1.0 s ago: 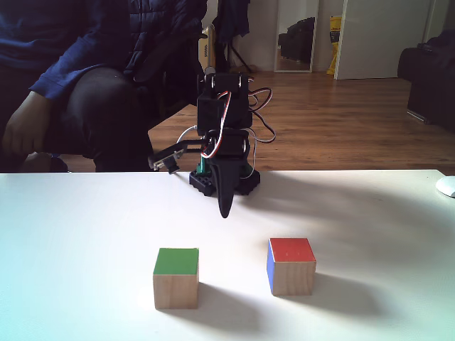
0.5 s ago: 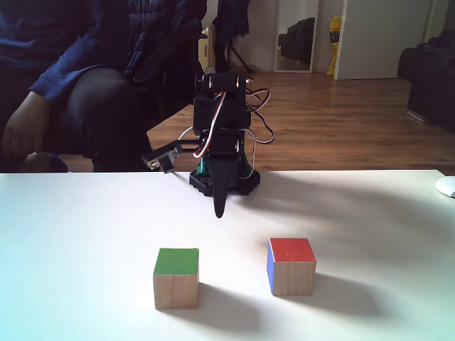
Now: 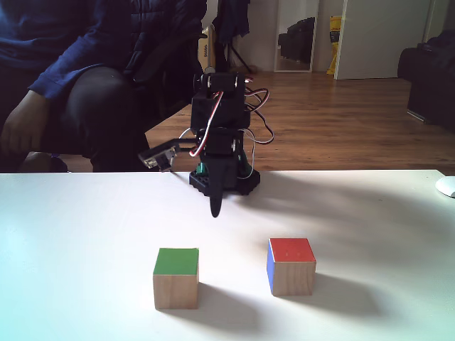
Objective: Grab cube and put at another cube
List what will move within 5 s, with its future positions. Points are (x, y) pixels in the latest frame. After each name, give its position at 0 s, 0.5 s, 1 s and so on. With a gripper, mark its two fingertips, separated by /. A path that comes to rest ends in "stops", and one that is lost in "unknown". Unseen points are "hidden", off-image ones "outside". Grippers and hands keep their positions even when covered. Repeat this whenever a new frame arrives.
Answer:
green-topped wooden cube: (176, 278) (176, 278) (176, 278) (176, 278) (176, 278) (176, 277) (176, 275) (185, 266) (238, 225) (288, 205) (300, 215)
gripper: (216, 218)/(215, 218) (208, 192)/(204, 188) (196, 209)/(196, 221) (178, 236)/(170, 268) (182, 252)/(174, 292) (182, 267)/(173, 309) (181, 274)/(175, 306) (182, 274)/(176, 300) (243, 218)/(248, 230) (289, 206)/(301, 219) (296, 216)/(308, 232)

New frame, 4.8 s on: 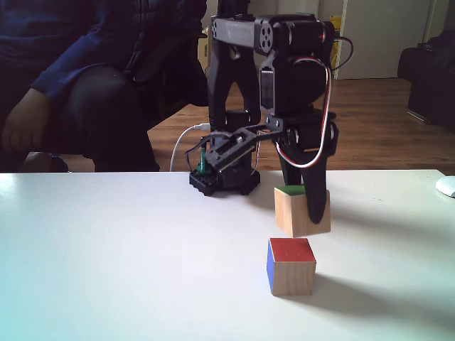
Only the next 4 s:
green-topped wooden cube: (303, 210) (296, 222) (294, 229) stops
gripper: (300, 210)/(313, 224) (294, 221)/(306, 237) (293, 226)/(305, 245) (292, 208)/(307, 238) (273, 120)/(285, 102) (228, 210)/(226, 206) (230, 218)/(230, 218) stops

